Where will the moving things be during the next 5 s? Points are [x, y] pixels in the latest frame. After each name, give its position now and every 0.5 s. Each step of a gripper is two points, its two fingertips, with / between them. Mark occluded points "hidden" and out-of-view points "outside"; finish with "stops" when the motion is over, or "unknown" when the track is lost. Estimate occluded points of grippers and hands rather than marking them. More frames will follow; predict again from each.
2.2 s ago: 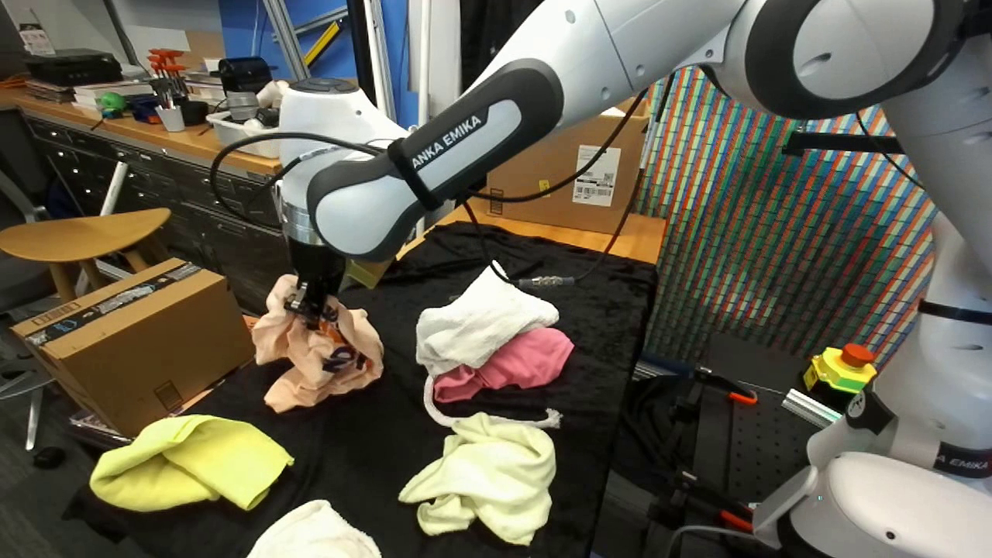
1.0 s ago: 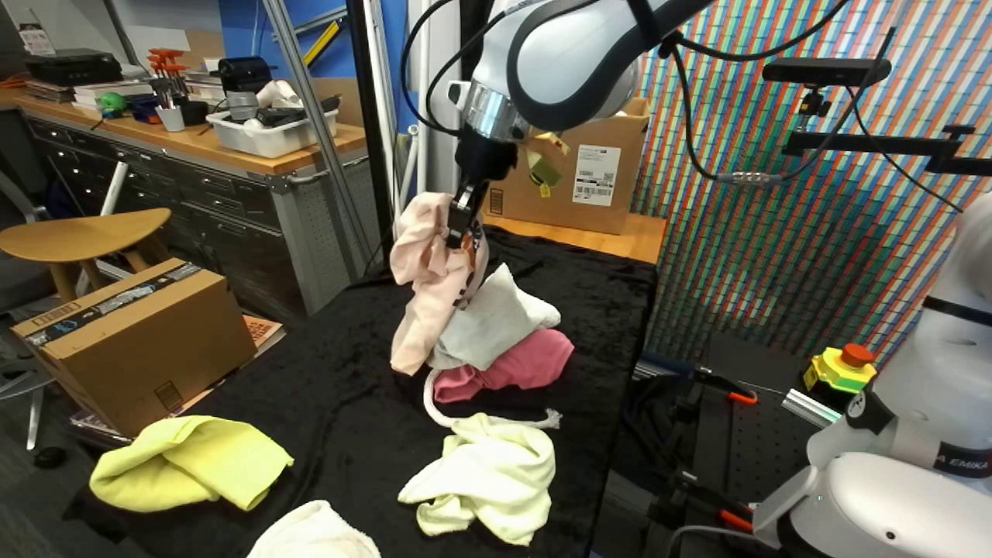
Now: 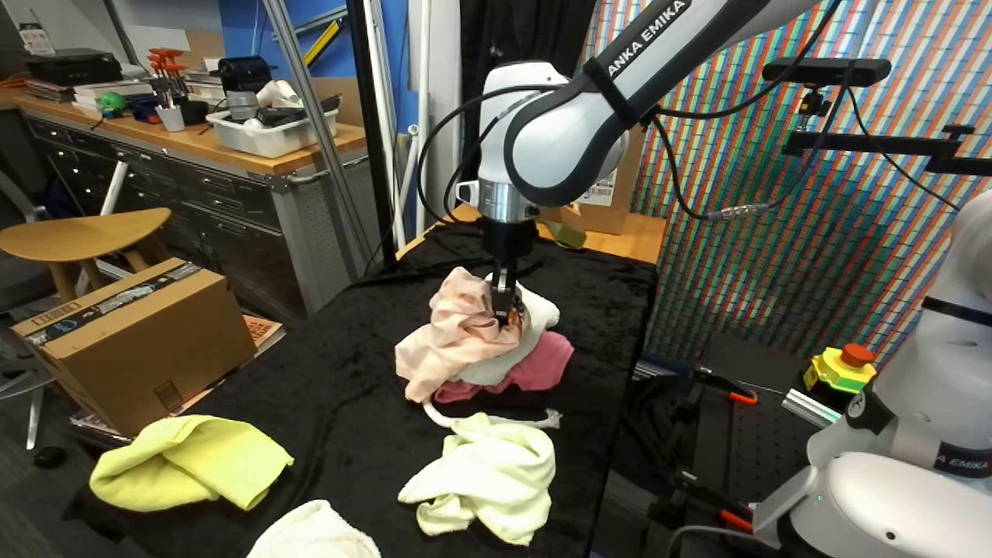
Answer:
gripper: [502, 321]/[501, 325] [502, 316]/[500, 331] [504, 288]/[500, 314] [479, 255]/[475, 286] [408, 255]/[405, 294] [348, 309]/[343, 356] [315, 346]/[307, 396] [293, 367]/[281, 419] [274, 379]/[261, 432] [245, 387]/[226, 443] [228, 395]/[202, 451]

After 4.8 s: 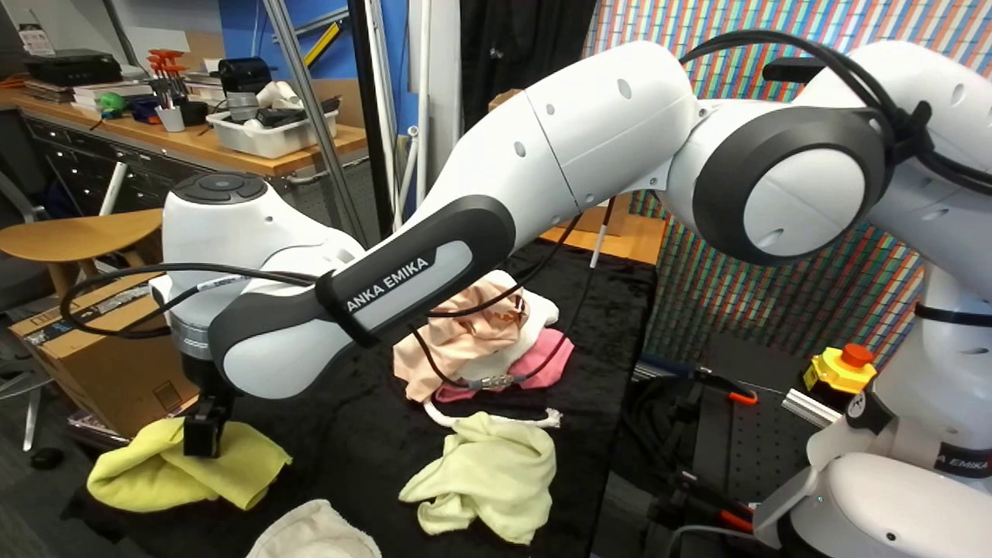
peach cloth: [457, 330] [457, 330] [457, 330] [457, 330] [457, 330] [457, 330] [460, 329] [471, 326] [488, 324] stops
yellow cloth: [188, 465] [186, 464] [191, 459] [203, 443] [226, 405] [261, 367] [325, 339] [392, 326] [448, 310] [385, 353] [370, 362]
gripper: [235, 394]/[212, 450] [218, 397]/[194, 443] [214, 420]/[207, 433] [214, 418]/[212, 422] [217, 348]/[215, 351] [265, 302]/[264, 304] [327, 283]/[326, 285] [413, 280]/[412, 281] [498, 267]/[497, 269] [517, 267]/[519, 286] [521, 261]/[526, 289]

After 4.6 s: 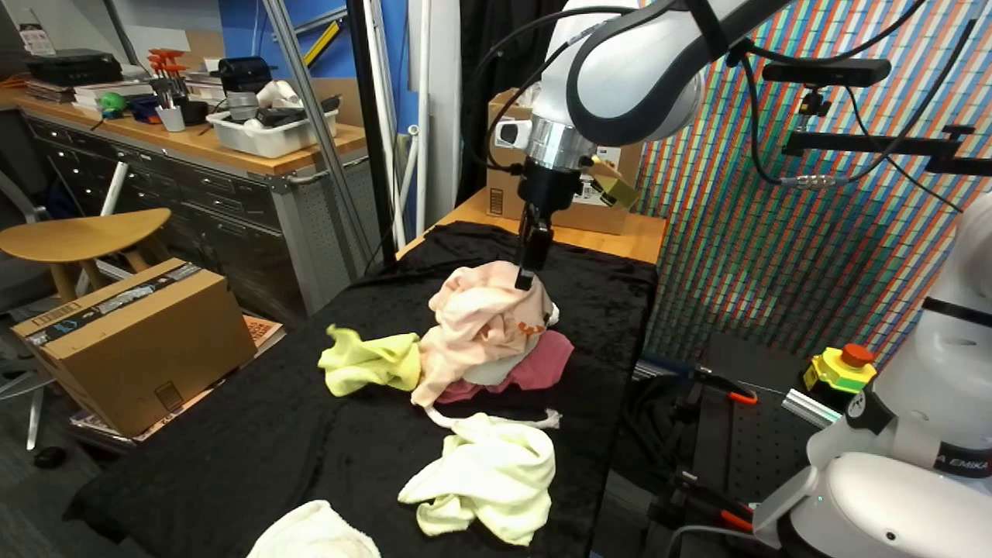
pale green cloth: [482, 477] [482, 477] [482, 477] [482, 477] [482, 477] [482, 477] [486, 475] [488, 466] [485, 456] [478, 448] [439, 428]
gripper: [519, 265]/[522, 287] [519, 260]/[525, 290] [496, 262]/[507, 295] [433, 305]/[450, 347] [383, 366]/[399, 414] [407, 448]/[431, 498] [450, 459]/[482, 502] [466, 435]/[501, 474] [472, 440]/[489, 461] [474, 439]/[478, 445] [436, 415]/[439, 422]

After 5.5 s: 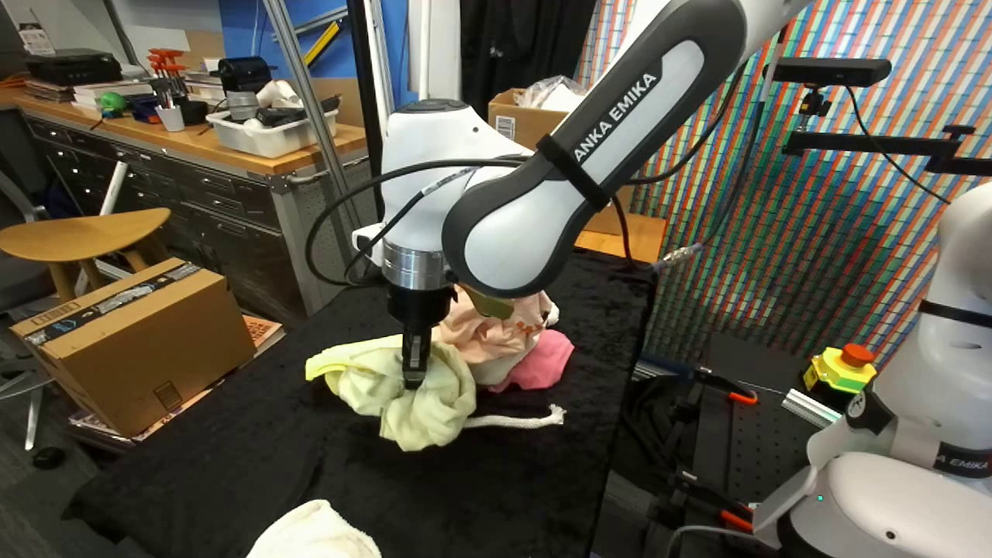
pale green cloth: [406, 395] [397, 354] [393, 341] [400, 350] [403, 355] stops
gripper: [414, 379]/[413, 386] [404, 336]/[401, 341] [400, 322]/[396, 327] [419, 343]/[415, 347] [433, 337]/[414, 356] [428, 302]/[393, 333] [416, 299]/[381, 335] [391, 355]/[366, 410] [366, 422]/[354, 492] [343, 459]/[319, 530] [348, 497]/outside

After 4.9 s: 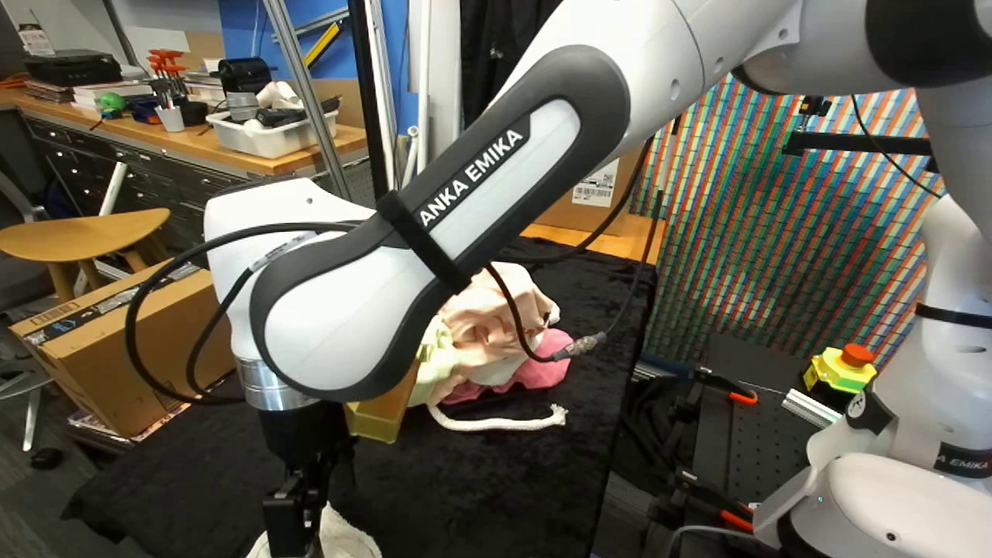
white frayed towel: [313, 546] [313, 546] [313, 546] [313, 546] [313, 546] [313, 546] [313, 546] [313, 547] [313, 548] [312, 547] [334, 510]
gripper: [345, 487]/[315, 556] [355, 507]/outside [360, 516]/outside [356, 507]/outside [349, 536]/outside outside outside outside outside outside [345, 549]/[339, 556]

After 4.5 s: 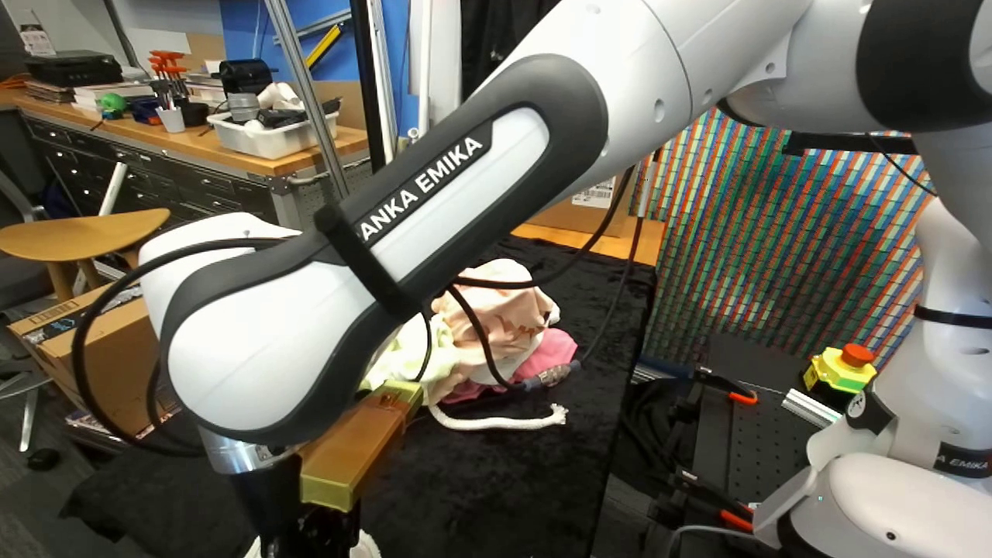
yellow cloth: [372, 367] [372, 367] [372, 367] [372, 366] [374, 359] [377, 353] [382, 351] [387, 350] [387, 350] [385, 352] hidden
pale green cloth: [405, 358] [405, 358] [405, 358] [405, 355] [404, 346] [406, 340] [414, 338] [420, 340] [418, 341] [414, 343] [411, 346]
white frayed towel: [312, 547] [335, 507] [359, 468] [378, 415] [385, 361] [392, 334] [406, 324] [414, 323] [411, 328] [403, 334] [398, 339]
gripper: outside [346, 542]/[341, 551] [372, 421]/[369, 426] [409, 330]/[406, 333] [422, 291]/[418, 294] [441, 274]/[437, 276] [471, 286]/[466, 287] [485, 294]/[481, 296] [493, 291]/[473, 300] [506, 274]/[467, 296] [509, 271]/[472, 296]

